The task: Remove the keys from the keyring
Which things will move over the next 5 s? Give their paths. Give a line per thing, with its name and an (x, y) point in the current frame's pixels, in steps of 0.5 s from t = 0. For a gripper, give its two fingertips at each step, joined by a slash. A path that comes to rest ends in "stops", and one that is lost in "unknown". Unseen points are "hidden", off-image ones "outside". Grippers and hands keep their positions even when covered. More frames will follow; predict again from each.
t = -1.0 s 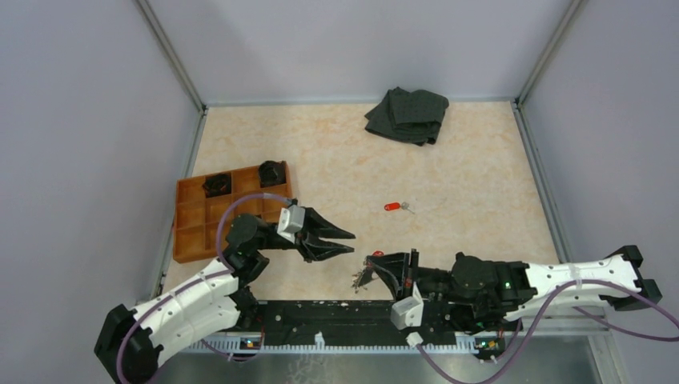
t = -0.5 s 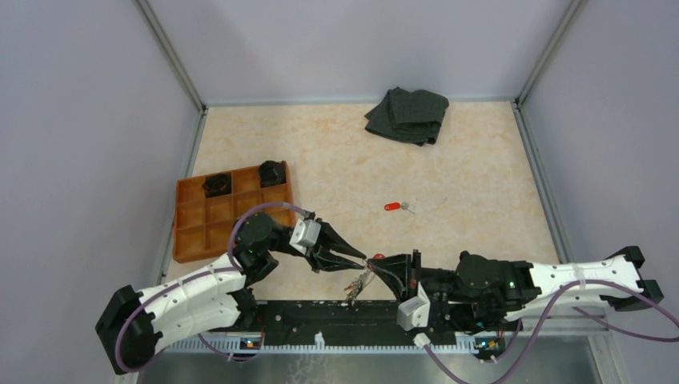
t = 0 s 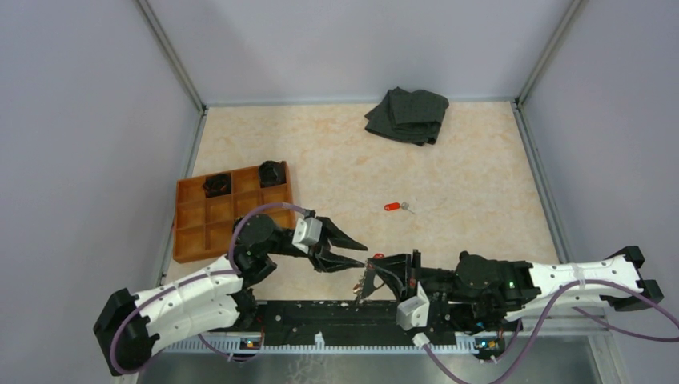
large metal keyring with keys: (366, 283) (366, 282) (367, 281) (364, 280) (362, 282) (363, 281) (364, 279) (365, 266) (359, 250) (356, 241) (356, 238)
robot's left gripper: (367, 249)/(365, 263) (362, 254)/(361, 260) (366, 258)/(364, 265) (367, 259)/(365, 266) (366, 262)/(365, 266) (366, 266)/(366, 266) (369, 260)/(369, 260) (365, 246)/(365, 246) (362, 239)/(362, 239) (354, 223)/(354, 223) (354, 217)/(354, 217)
robot's right gripper: (367, 262)/(367, 261) (368, 261)/(368, 260) (368, 259)/(368, 258) (367, 259)/(367, 258) (366, 258)/(366, 258) (366, 257)/(366, 257) (368, 254)/(368, 253) (369, 251)/(369, 251) (368, 245)/(368, 244) (384, 210)/(384, 210) (411, 207)/(412, 207)

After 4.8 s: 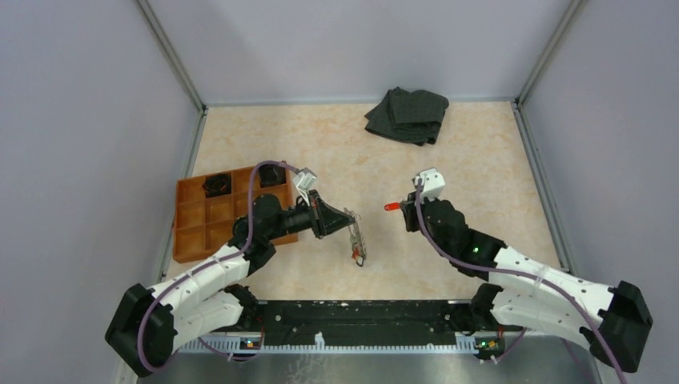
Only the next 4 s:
large metal keyring with keys: (356, 239) (356, 237) (359, 236) (356, 235) (354, 231) (351, 224) (348, 217) (356, 211) (360, 208)
robot's left gripper: (354, 218)/(354, 218) (354, 217)/(354, 217) (354, 217)/(354, 217) (353, 217)/(353, 217) (347, 211)/(347, 211) (340, 202)/(340, 202) (331, 196)/(334, 195) (322, 192)/(343, 189) (316, 182)/(338, 185)
robot's right gripper: (402, 202)/(403, 202) (414, 212)/(415, 212) (405, 218)/(407, 218) (403, 216)/(412, 218) (399, 205)/(422, 209) (403, 207)/(431, 212) (404, 207)/(432, 212) (408, 201)/(436, 207) (413, 189)/(442, 194)

